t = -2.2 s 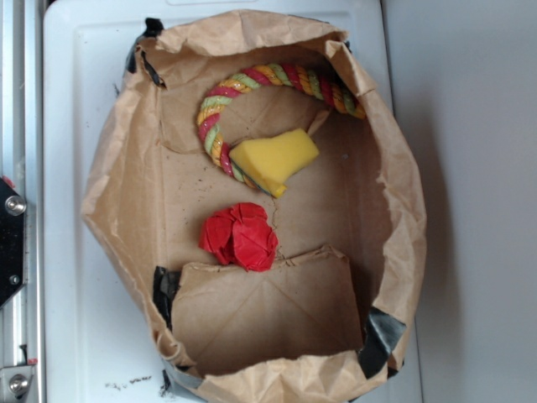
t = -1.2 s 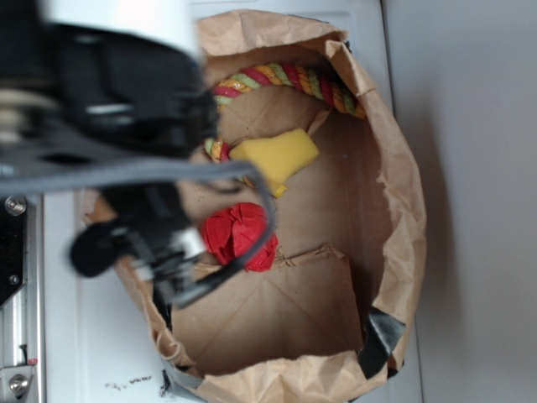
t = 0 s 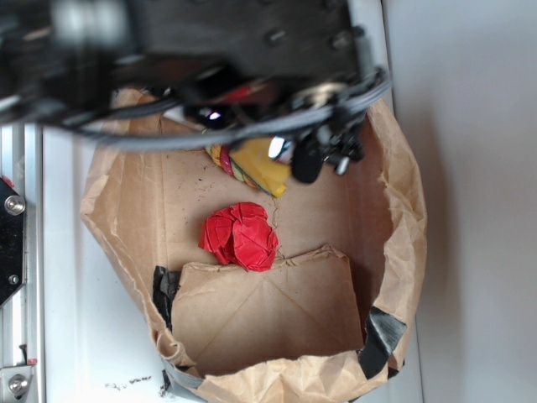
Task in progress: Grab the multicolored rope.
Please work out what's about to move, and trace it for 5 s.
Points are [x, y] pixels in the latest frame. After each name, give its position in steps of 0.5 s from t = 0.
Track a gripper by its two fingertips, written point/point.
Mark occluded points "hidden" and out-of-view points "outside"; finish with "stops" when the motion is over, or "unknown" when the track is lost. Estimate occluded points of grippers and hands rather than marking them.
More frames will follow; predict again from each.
multicolored rope: [265, 116] [265, 116] [265, 116] [265, 116] [264, 117] [262, 117] [259, 118] [260, 117] [261, 117] [268, 119] [275, 121]
yellow sponge: [274, 159] [274, 159] [274, 159] [274, 159] [271, 161] [268, 163] [265, 166] [271, 176] [274, 171] [278, 171] [281, 172]
robot gripper: [216, 123]/[277, 147] [215, 117]/[272, 137] [215, 116]/[271, 135] [218, 108]/[276, 124] [220, 111]/[275, 124] [217, 109]/[270, 120] [210, 112]/[262, 122] [188, 131]/[241, 140] [193, 129]/[243, 134] [209, 124]/[258, 129] [219, 121]/[269, 126]

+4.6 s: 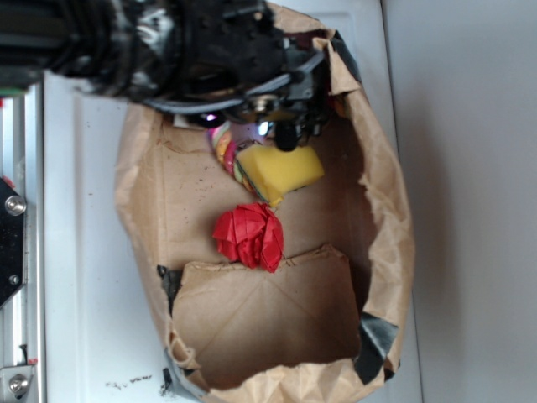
multicolored rope: [271, 120] [276, 121] [270, 132] [268, 130] [268, 129] [278, 137] [280, 145] [261, 140] [241, 135] [243, 134] [258, 135]
yellow sponge: [279, 171] [281, 172] [287, 199] [276, 193] [276, 193] [281, 194] [280, 196] [272, 198] [265, 199] stops
crumpled red paper ball: [249, 237] [249, 237] [244, 250] [244, 250] [244, 250] [246, 250] [246, 251] [248, 252] stops
robot gripper: [213, 123]/[263, 128] [221, 120]/[270, 126] [175, 158]/[227, 165] [167, 156]/[220, 162] [190, 144]/[239, 152] [223, 142]/[268, 146] [231, 144]/[263, 151] [204, 140]/[233, 151] [177, 136]/[204, 152] [184, 130]/[210, 148] [215, 124]/[240, 142]

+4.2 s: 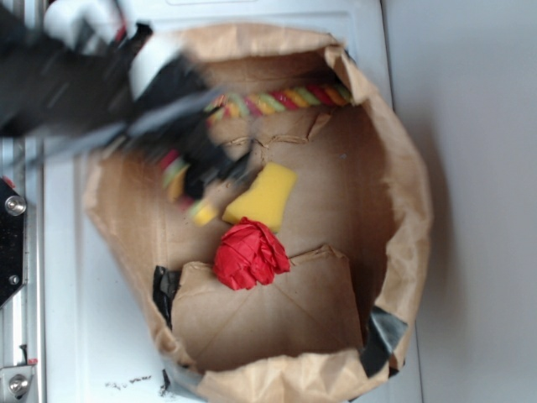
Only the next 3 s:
multicolored rope: [233, 133] [249, 135] [265, 136] [280, 137] hidden hidden hidden
robot gripper: [166, 134]/[192, 152] [197, 128]/[222, 146] [227, 121]/[251, 140] [257, 115]/[281, 134] [248, 134]/[269, 157] [229, 161]/[245, 188] [209, 187]/[222, 219]

